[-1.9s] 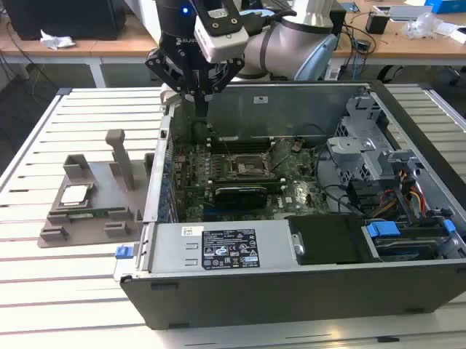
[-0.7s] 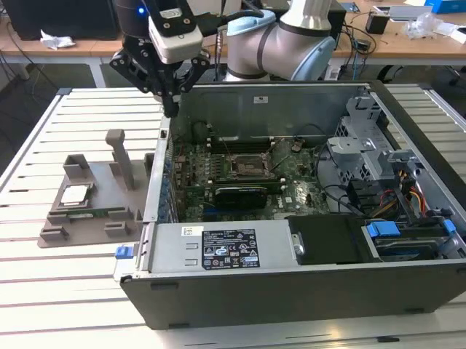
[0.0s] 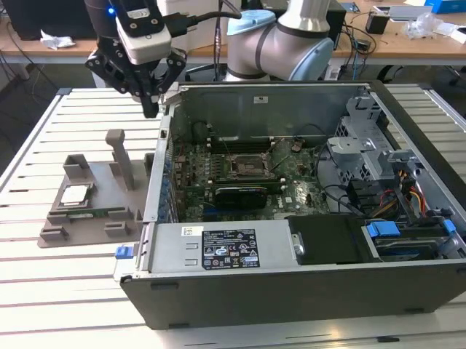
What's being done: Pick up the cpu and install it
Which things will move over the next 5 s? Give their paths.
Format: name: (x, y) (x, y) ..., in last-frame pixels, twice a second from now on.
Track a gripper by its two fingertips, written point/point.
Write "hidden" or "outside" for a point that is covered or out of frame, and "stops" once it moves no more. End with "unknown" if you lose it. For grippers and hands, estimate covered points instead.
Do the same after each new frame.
gripper: (155, 116)/(155, 116) (144, 116)/(144, 116) (134, 116)/(134, 116) (126, 116)/(125, 116) (117, 116)/(116, 116) (110, 117)/(109, 117) (103, 117)/(103, 117) (96, 117)/(95, 117) (87, 117)/(87, 117) (79, 118)/(78, 118) (60, 114)/(60, 114)

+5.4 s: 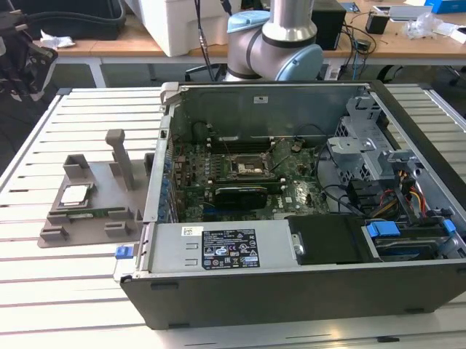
gripper: (42, 113)/(41, 113) (37, 113)/(37, 113) (37, 113)/(37, 113) (37, 113)/(36, 113) (37, 113)/(36, 113) (45, 113)/(28, 113) (52, 112)/(20, 112) (53, 114)/(14, 114) stops

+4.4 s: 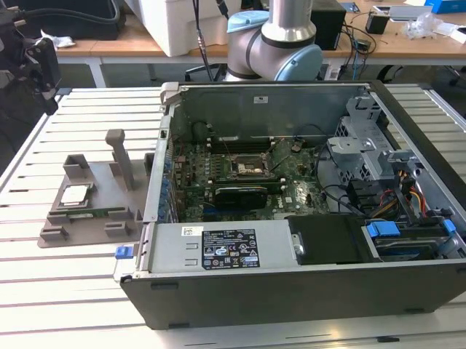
gripper: (53, 113)/(14, 115) (53, 113)/(14, 115) (53, 114)/(14, 116) (54, 116)/(16, 118) (56, 119)/(17, 121) (57, 122)/(19, 124) (58, 124)/(20, 125) (58, 125)/(21, 127) (59, 127)/(22, 129) (60, 129)/(23, 131) (61, 131)/(25, 133)

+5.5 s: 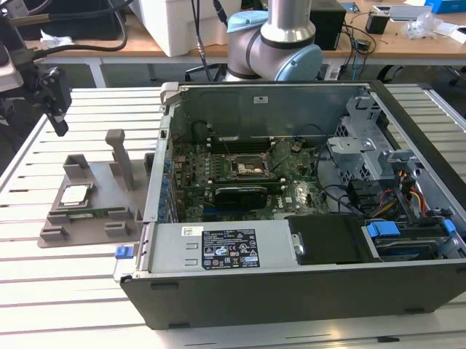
gripper: (63, 134)/(26, 135) (63, 135)/(27, 137) (64, 137)/(28, 139) (65, 139)/(29, 141) (66, 141)/(31, 143) (67, 143)/(32, 145) (69, 146)/(34, 148) (70, 149)/(35, 150) (72, 153)/(38, 155) stops

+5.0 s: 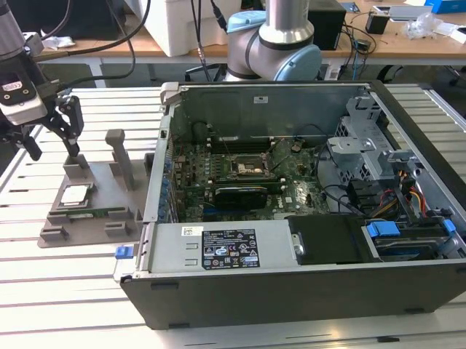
gripper: (74, 155)/(40, 158) (74, 155)/(40, 158) (75, 156)/(41, 159) (76, 158)/(42, 161) (77, 160)/(43, 162) (77, 162)/(44, 164) (78, 163)/(45, 166) (79, 166)/(46, 168) (80, 167)/(47, 170) (81, 168)/(48, 171) (82, 170)/(49, 173)

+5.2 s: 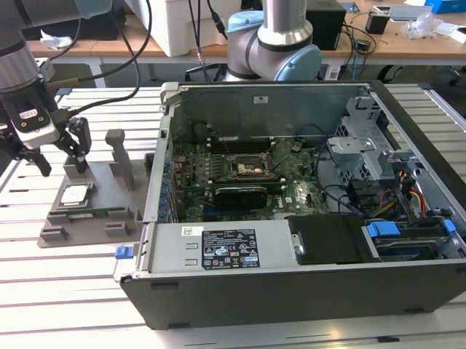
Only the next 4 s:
gripper: (82, 171)/(49, 174) (84, 174)/(52, 177) (85, 179)/(54, 182) (87, 185)/(56, 188) (87, 190)/(57, 193) (88, 193)/(58, 196) stops

